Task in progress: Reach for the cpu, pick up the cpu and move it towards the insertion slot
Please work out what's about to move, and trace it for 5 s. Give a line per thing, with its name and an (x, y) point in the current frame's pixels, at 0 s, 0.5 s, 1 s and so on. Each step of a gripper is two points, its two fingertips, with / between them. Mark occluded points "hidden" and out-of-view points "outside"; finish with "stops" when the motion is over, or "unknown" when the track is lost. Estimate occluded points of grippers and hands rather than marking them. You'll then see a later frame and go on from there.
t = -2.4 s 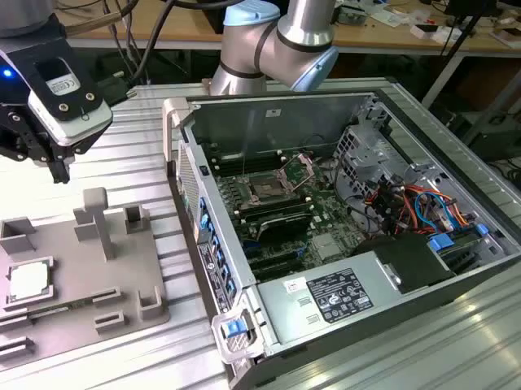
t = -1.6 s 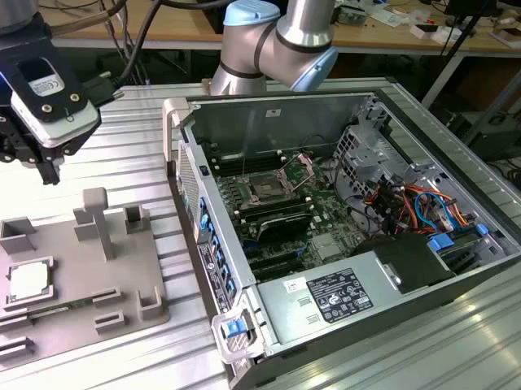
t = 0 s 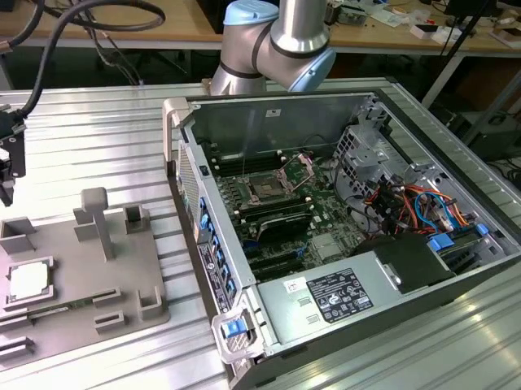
gripper: (16, 209)/outside (21, 214)/outside (24, 220)/outside (26, 223)/outside (30, 236)/outside (34, 244)/outside (40, 246)/outside (45, 251)/outside (48, 256)/outside (50, 260)/outside (53, 263)/outside

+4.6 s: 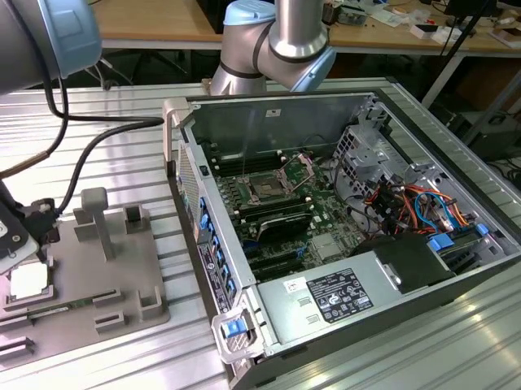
gripper: (51, 260)/outside (53, 264)/outside (57, 269)/(5, 280) (59, 271)/(8, 282) (62, 275)/(12, 285) (63, 277)/(13, 288) (63, 278)/(13, 288) (63, 279)/(14, 289) (59, 280)/(21, 289) stops

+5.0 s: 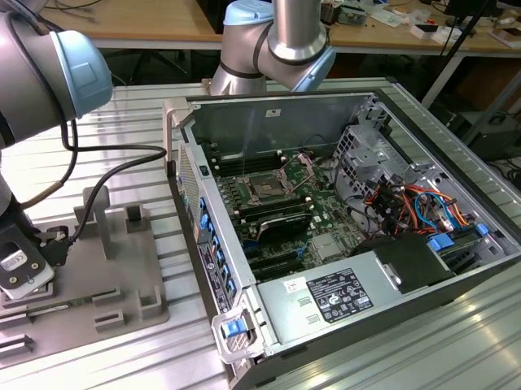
silver square CPU: (29, 280) (30, 278) (30, 277) (30, 277) (29, 276) (29, 275) (27, 273) (24, 270) (22, 268) (18, 264) (14, 260)
gripper: (57, 279)/(21, 287) (57, 279)/(21, 287) (56, 278)/(20, 285) (55, 277)/(19, 285) (55, 277)/(19, 284) (55, 276)/(19, 284) (54, 275)/(18, 283) (53, 273)/(16, 281) (50, 269)/(13, 277) (47, 264)/(8, 272) (43, 258)/(2, 266)

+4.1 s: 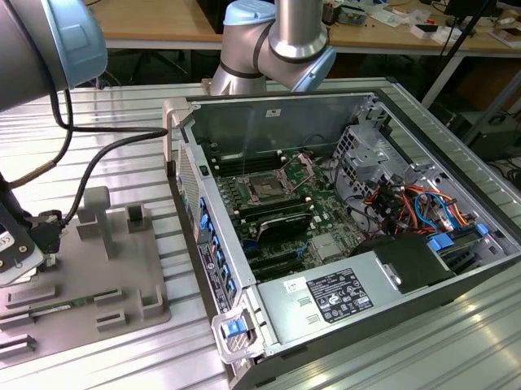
silver square CPU: (21, 267) (17, 263) (13, 260) (9, 256) (6, 253) (5, 252) (5, 251) (3, 250) (1, 248) (1, 244) (0, 239)
gripper: (50, 268)/(12, 276) (46, 263)/(7, 271) (42, 258)/(2, 266) (40, 255)/outside (39, 253)/outside (38, 252)/outside (38, 252)/outside (37, 250)/outside (36, 248)/outside (34, 246)/outside (31, 241)/outside

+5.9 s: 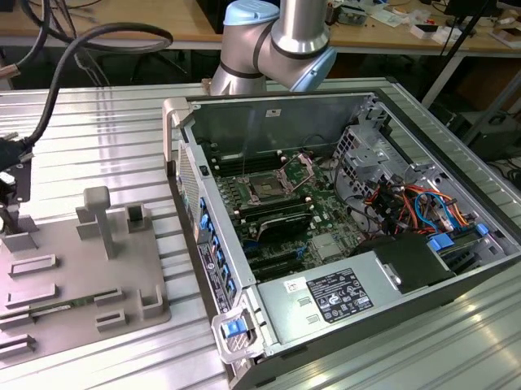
silver square CPU: (0, 232) hidden hidden hidden hidden hidden hidden hidden hidden (0, 170) (5, 169)
gripper: (22, 231)/outside (15, 222)/outside (9, 215)/outside (3, 206)/outside outside outside outside (9, 187)/outside (22, 185)/outside (32, 183)/outside (41, 182)/outside

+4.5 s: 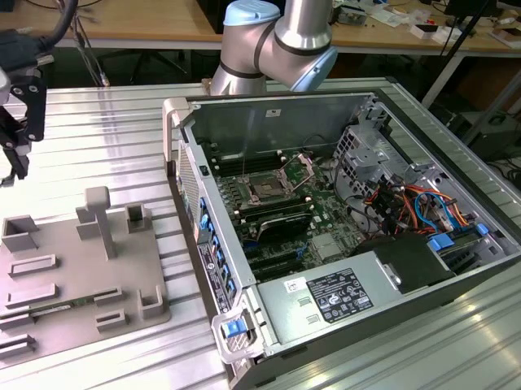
silver square CPU: (0, 170) (5, 169) (10, 167) (15, 166) (20, 165) (34, 164) (47, 162) (58, 161) (68, 160) (79, 159) (89, 157)
gripper: (32, 183)/outside (41, 182)/outside (50, 181)/outside (57, 180)/(4, 187) (64, 179)/(12, 186) (75, 178)/(24, 184) (85, 176)/(34, 183) (93, 175)/(44, 182) (101, 174)/(53, 180) (109, 173)/(61, 179) (121, 172)/(74, 178)

